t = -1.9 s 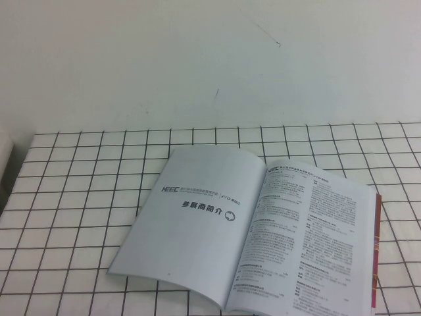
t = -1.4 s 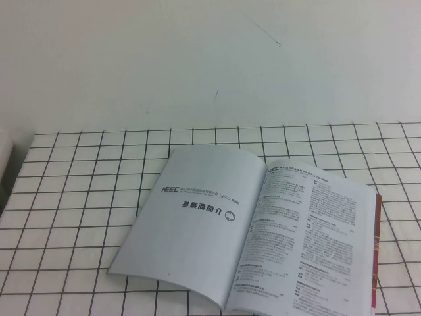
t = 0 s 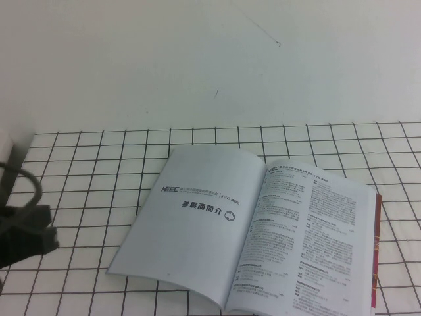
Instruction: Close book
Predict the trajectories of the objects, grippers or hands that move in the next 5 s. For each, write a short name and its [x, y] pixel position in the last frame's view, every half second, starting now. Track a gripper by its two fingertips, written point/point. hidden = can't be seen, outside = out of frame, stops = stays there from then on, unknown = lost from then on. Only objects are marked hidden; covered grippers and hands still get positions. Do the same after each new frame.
white paperback catalogue book: [250, 232] [250, 232] [250, 233] [269, 234] [294, 238] [306, 243] stops
robot's left gripper: [50, 212]/[50, 212] [116, 192]/[116, 192] [132, 216]/[132, 216] [152, 228]/[152, 228] [249, 243]/[249, 243] [255, 221]/[255, 221] [152, 165]/[152, 165] [40, 207]/[40, 207] [36, 295]/[36, 295] outside outside
robot's right gripper: outside [323, 232]/[323, 232] [301, 255]/[301, 255] [300, 256]/[300, 256] [301, 258]/[301, 258] [366, 233]/[366, 233] outside outside outside outside outside

